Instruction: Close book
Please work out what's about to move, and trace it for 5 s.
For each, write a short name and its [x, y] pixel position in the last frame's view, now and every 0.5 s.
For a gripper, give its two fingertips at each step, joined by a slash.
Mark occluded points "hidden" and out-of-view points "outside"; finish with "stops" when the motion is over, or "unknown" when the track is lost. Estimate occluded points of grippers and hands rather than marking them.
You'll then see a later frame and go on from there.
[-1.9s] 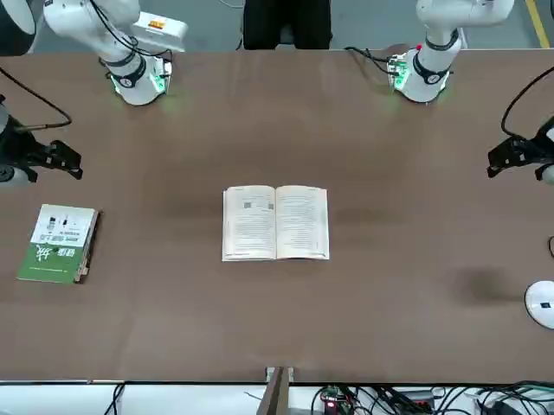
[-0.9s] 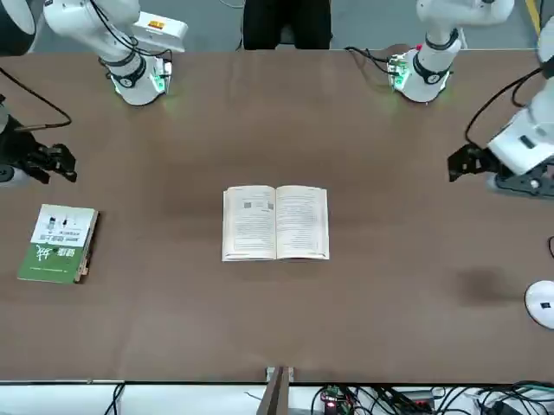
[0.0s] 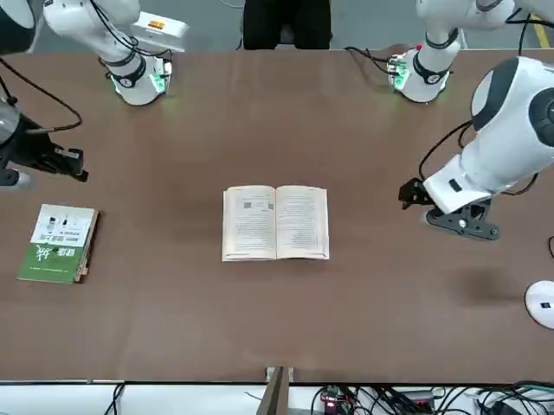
left gripper: [86, 178]/[86, 181] [125, 183]/[124, 186] [161, 195]/[160, 197] [182, 204]/[179, 208] [199, 215]/[197, 218] [211, 221]/[208, 224] [219, 225]/[216, 227] [222, 225]/[220, 228] [224, 225]/[222, 228] [226, 224]/[224, 228] [230, 223]/[229, 227]
right gripper: [403, 207]/[405, 208] [386, 212]/[388, 214] [372, 217]/[373, 219] [361, 221]/[363, 223] [352, 223]/[353, 225] [345, 224]/[347, 227] [341, 225]/[344, 227] [339, 225]/[341, 228] [337, 225]/[340, 229] stops

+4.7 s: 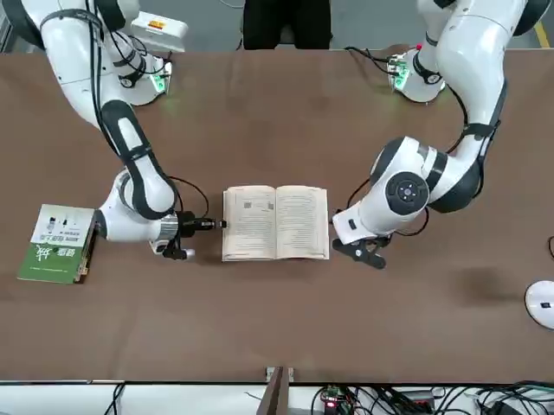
right gripper: [334, 226]/[337, 229] [333, 227]/[336, 230] [332, 227]/[334, 231] [327, 227]/[329, 231] [324, 228]/[327, 231] [320, 228]/[323, 232] [313, 228]/[316, 233] [309, 229]/[312, 233] [307, 233]/[312, 238] [306, 235]/[311, 241] [299, 229]/[306, 239]

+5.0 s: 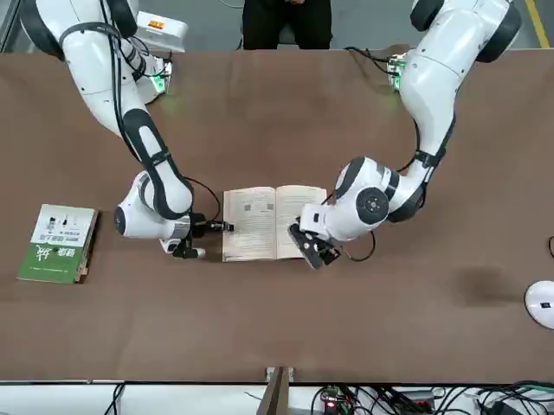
right gripper: [299, 229]/[306, 239] [297, 228]/[303, 242] [295, 231]/[302, 245] [294, 234]/[301, 249] [293, 237]/[300, 252] [291, 239]/[299, 255] stops

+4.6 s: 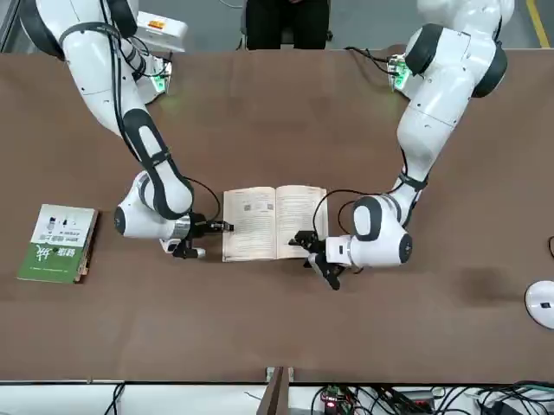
white paperback book with blue lettering: [276, 223] [276, 222] [275, 222] [275, 221] [275, 220] [273, 219] [272, 218] [271, 218] [269, 218] stops
right gripper: [289, 243]/[298, 256] [288, 240]/[297, 256] [287, 238]/[296, 255] [287, 237]/[295, 255] [285, 236]/[294, 254] [285, 234]/[293, 252] [286, 231]/[293, 250] [288, 229]/[294, 248] [288, 227]/[294, 246] [284, 224]/[290, 240] [280, 223]/[286, 234]

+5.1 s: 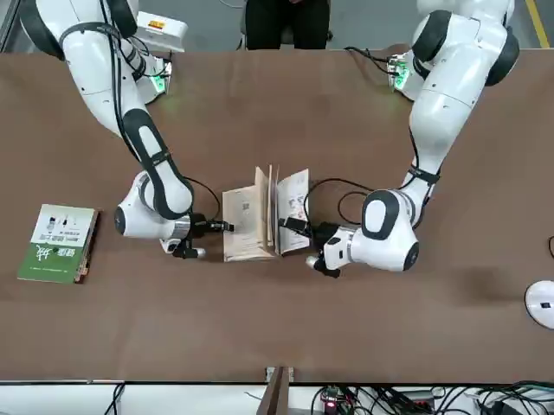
white paperback book with blue lettering: [266, 217] [258, 218] [251, 219] [251, 219] stops
left gripper: [233, 227]/[233, 229] [233, 227]/[233, 229] [233, 227]/[233, 229] [229, 227]/[229, 230] [224, 228]/[222, 231] [214, 228]/[212, 231] [199, 230]/[197, 233] [179, 236]/[177, 239] [158, 243]/[158, 246] [136, 246]/[135, 249] [103, 253]/[102, 257]
right gripper: [280, 222]/[286, 233] [272, 219]/[278, 227] [265, 216]/[270, 222] [263, 216]/[268, 221] [264, 215]/[267, 219] [271, 215]/[273, 218] [286, 217]/[287, 220] [307, 220]/[309, 222] [328, 222]/[330, 224] [368, 214]/[370, 216] [396, 199]/[397, 201]

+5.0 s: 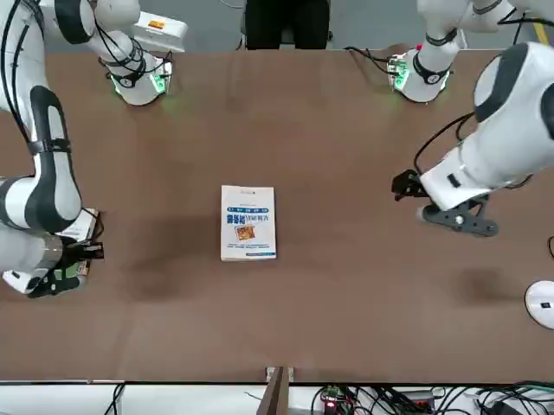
left gripper: [103, 253]/[102, 257] [93, 254]/[92, 257] [82, 255]/[81, 258] [68, 247]/[68, 250] [62, 227]/[61, 230] [70, 190]/[69, 193] [55, 173]/[54, 176] [45, 171]/[45, 174] [39, 169]/[38, 172] [41, 167]/[40, 170] [44, 165]/[43, 168]
right gripper: [396, 199]/[397, 201] [425, 186]/[427, 188] [455, 174]/[456, 176] [495, 168]/[496, 169] [517, 167]/[518, 169] [523, 172]/[524, 174] [514, 169]/[515, 171] [513, 155]/[515, 156] [513, 142]/[514, 144] stops

